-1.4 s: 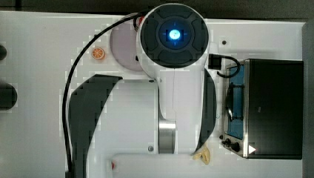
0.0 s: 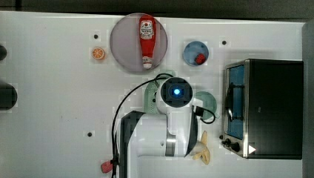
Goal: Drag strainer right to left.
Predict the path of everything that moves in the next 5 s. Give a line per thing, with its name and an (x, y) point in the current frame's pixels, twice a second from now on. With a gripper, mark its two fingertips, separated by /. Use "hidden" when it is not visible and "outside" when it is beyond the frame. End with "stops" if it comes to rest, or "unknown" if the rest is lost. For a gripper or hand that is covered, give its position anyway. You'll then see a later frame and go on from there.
green oval strainer: (165, 104) (165, 104) (164, 104) (159, 103) (142, 102) (129, 104) (115, 103) (96, 100) (83, 98) (75, 100) (65, 103)
gripper: (173, 123)/(161, 103) (160, 113)/(155, 93) (157, 116)/(154, 97) (145, 117)/(143, 97) (126, 116)/(125, 96) (112, 117)/(112, 97) (100, 114)/(100, 94) (81, 110)/(81, 91) (65, 107)/(66, 87) (61, 110)/(62, 91) (52, 114)/(53, 94)

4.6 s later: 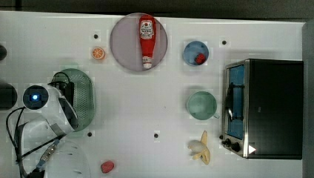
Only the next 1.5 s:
green oval strainer: (74, 100) (64, 103) stops
gripper: (60, 111)/(62, 92) (53, 115)/(54, 95) (58, 122)/(55, 100) (72, 117)/(54, 90)

